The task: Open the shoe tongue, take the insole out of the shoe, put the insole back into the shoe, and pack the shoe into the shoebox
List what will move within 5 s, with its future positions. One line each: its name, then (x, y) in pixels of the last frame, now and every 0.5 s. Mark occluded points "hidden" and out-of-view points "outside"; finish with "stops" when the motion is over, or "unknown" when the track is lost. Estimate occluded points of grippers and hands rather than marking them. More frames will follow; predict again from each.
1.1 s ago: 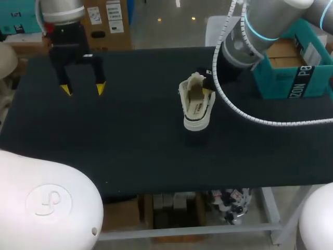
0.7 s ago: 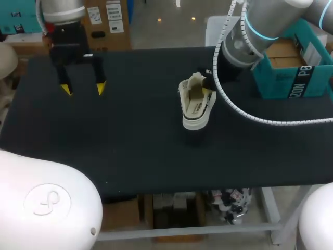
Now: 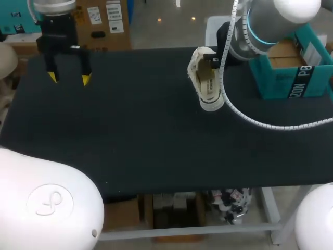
black and white canvas shoe: (206, 78) (213, 72) (221, 67) (228, 61) (237, 54) (236, 56) (223, 70) (216, 84) (211, 84) (213, 78) (214, 75)
robot's left gripper: (72, 79) (72, 74) (71, 71) (72, 71) (73, 70) (77, 69) (77, 67) (76, 67) (76, 64) (75, 63) (77, 58)
robot's right gripper: (217, 67) (223, 56) (231, 51) (240, 47) (252, 41) (249, 41) (233, 55) (224, 73) (220, 71) (220, 62) (224, 61)

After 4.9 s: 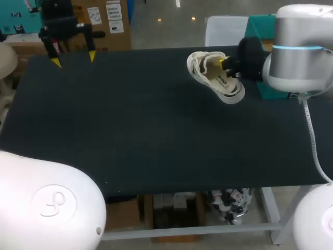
black and white canvas shoe: (215, 76) (212, 73) (221, 72) (230, 66) (233, 58) (238, 48) (249, 37) (256, 29) (262, 27) (274, 27) (281, 31)
robot's left gripper: (77, 59) (80, 59) (77, 62) (76, 64) (74, 65) (73, 64) (72, 63) (79, 61) (82, 61) (77, 57) (73, 64)
robot's right gripper: (223, 61) (220, 58) (223, 57) (228, 48) (237, 43) (245, 34) (261, 20) (266, 16) (273, 13) (286, 11) (293, 17)

